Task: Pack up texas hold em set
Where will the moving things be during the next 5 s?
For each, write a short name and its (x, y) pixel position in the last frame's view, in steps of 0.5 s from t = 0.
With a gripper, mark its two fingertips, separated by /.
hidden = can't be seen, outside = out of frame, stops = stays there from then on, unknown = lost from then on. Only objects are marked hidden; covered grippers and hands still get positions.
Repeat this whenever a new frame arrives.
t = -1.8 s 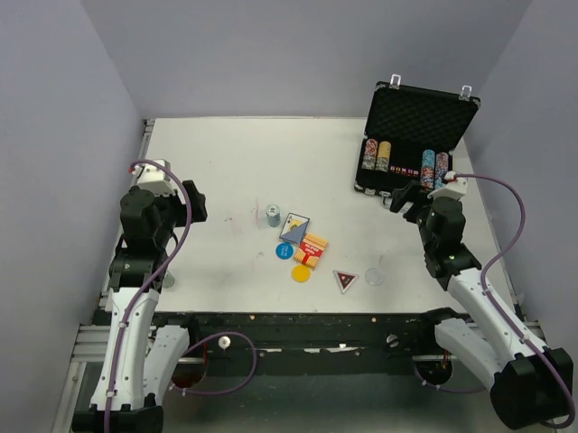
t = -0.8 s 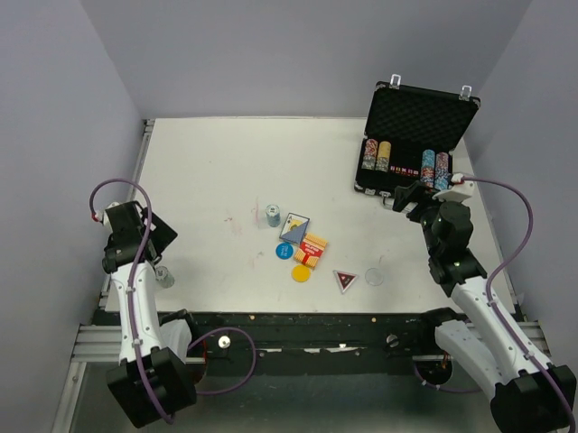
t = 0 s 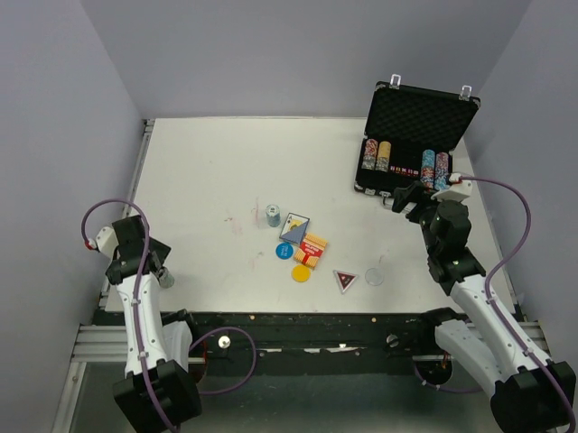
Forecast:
green poker chip stack: (164, 277) (164, 277) (163, 272) (161, 253) (222, 232) (283, 211) (293, 227) (297, 230) (299, 230) (300, 230) (313, 216)
robot's left gripper: (144, 278)/(159, 254) (157, 286)/(168, 266) (160, 280)/(166, 269) (157, 253)/(166, 244) (216, 194)/(228, 194) (277, 206)/(283, 210) (290, 219)/(293, 223) (294, 224)/(296, 228) (298, 227)/(299, 232) (298, 227)/(300, 232) (290, 217)/(300, 231)
robot's right gripper: (400, 188)/(426, 195) (400, 188)/(426, 196) (400, 188)/(426, 196) (398, 189)/(424, 195) (358, 189)/(377, 184) (302, 220)/(312, 202) (296, 243)/(304, 221) (293, 245)/(304, 223) (294, 238)/(302, 222) (291, 241)/(299, 226) (302, 226)/(311, 219)

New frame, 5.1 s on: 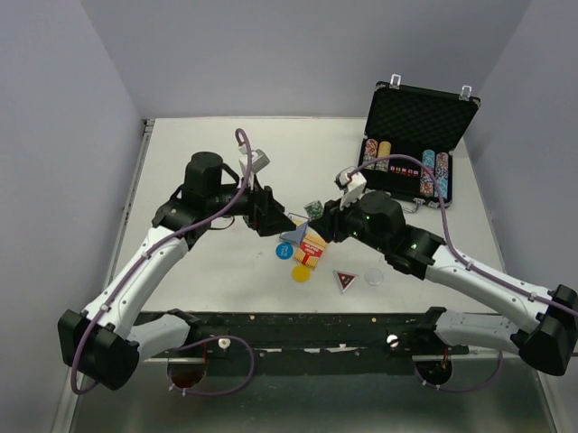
green poker chip stack: (316, 212) (365, 172) (373, 174) (372, 185) stops
robot's left gripper: (283, 210)/(296, 225) (252, 191)/(277, 203) (242, 188)/(269, 199) (241, 187)/(268, 199) (240, 188)/(268, 198) stops
robot's right gripper: (313, 219)/(322, 214) (370, 178)/(381, 179) (366, 168)/(375, 170) (366, 185)/(375, 188) (365, 181)/(375, 184) (363, 181)/(372, 184) (361, 177)/(370, 181) (363, 176)/(372, 179) (367, 172)/(376, 176) (366, 183)/(375, 187) (364, 181)/(373, 184)

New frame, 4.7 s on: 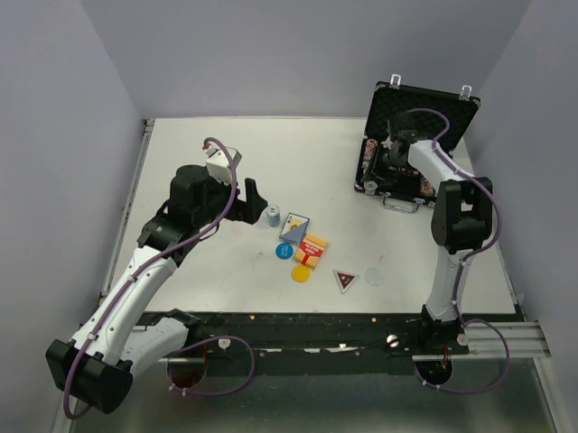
robot's right gripper: (365, 181)/(374, 185) (364, 180)/(373, 184) (362, 175)/(371, 179) (364, 176)/(373, 179) (364, 176)/(373, 179) (363, 176)/(372, 180) (363, 176)/(372, 180) (359, 173)/(374, 178) (361, 164)/(376, 168) (366, 165)/(381, 168) (374, 172)/(390, 174)

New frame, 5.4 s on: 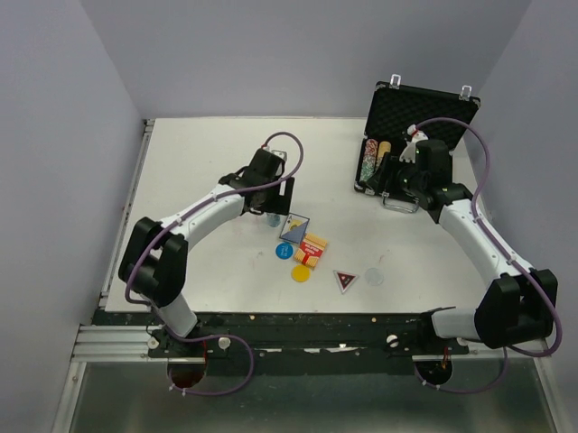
light blue poker chip stack: (273, 216) (273, 216) (273, 217) (289, 220) (313, 229) (322, 235) (323, 232) (324, 228) (325, 224) (348, 203) (388, 170)
robot's left gripper: (260, 204)/(286, 209) (265, 210)/(283, 213) (268, 212)/(278, 215) (280, 208)/(289, 211) (310, 221)/(316, 225) (316, 226)/(320, 228) (318, 225)/(321, 227) (318, 224)/(321, 226) (312, 217)/(320, 223) (281, 193)/(299, 202) (254, 177)/(279, 190)
robot's right gripper: (369, 181)/(385, 183) (368, 179)/(384, 180) (367, 179)/(382, 181) (354, 182)/(367, 181) (323, 214)/(333, 205) (318, 234)/(328, 221) (316, 236)/(326, 224) (316, 235)/(325, 226) (319, 230)/(326, 224) (348, 209)/(357, 206) (382, 166)/(392, 167)

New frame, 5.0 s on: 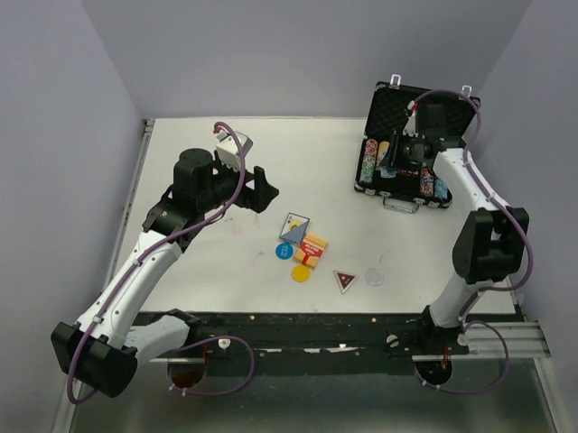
light blue poker chip stack: (388, 170) (385, 186) (383, 186) (381, 184) (382, 182) (388, 179) (387, 179) (383, 180) stops
robot's right gripper: (382, 166)/(392, 167) (380, 183)/(389, 186) (378, 183)/(387, 185) (377, 181)/(386, 184) (378, 179)/(387, 182) (383, 176)/(392, 179) (383, 176)/(392, 179) (379, 176)/(387, 179) (378, 175)/(388, 179) (378, 169)/(391, 174) (383, 159)/(398, 163)

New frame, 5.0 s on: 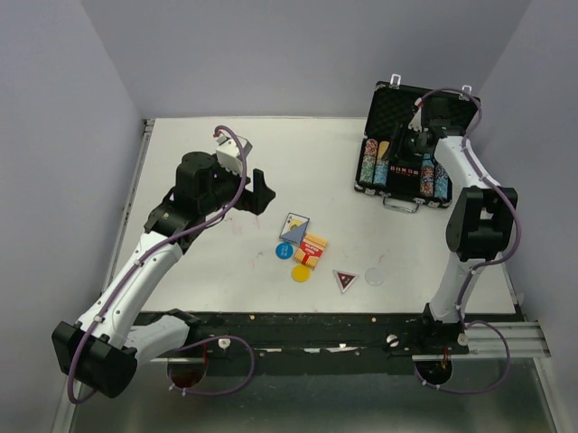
blue card deck: (294, 228) (294, 228) (294, 228) (294, 228) (294, 228) (294, 228) (294, 229) (292, 227) (296, 216) hidden hidden
robot's left gripper: (250, 181)/(275, 193) (240, 183)/(268, 195) (248, 202)/(275, 208) (279, 208)/(305, 215) (280, 218)/(306, 226) (281, 224)/(306, 232) (285, 225)/(305, 233) (288, 225)/(305, 232) (295, 201)/(311, 214) (314, 225)/(324, 244) (317, 226)/(327, 246)
robot's right gripper: (383, 159)/(398, 163) (377, 169)/(392, 172) (375, 186)/(391, 189) (376, 191)/(393, 194) (376, 191)/(392, 194) (375, 192)/(392, 194) (375, 192)/(391, 194) (374, 193)/(391, 195) (357, 200)/(369, 204) (332, 222)/(341, 224) (325, 231)/(332, 232)

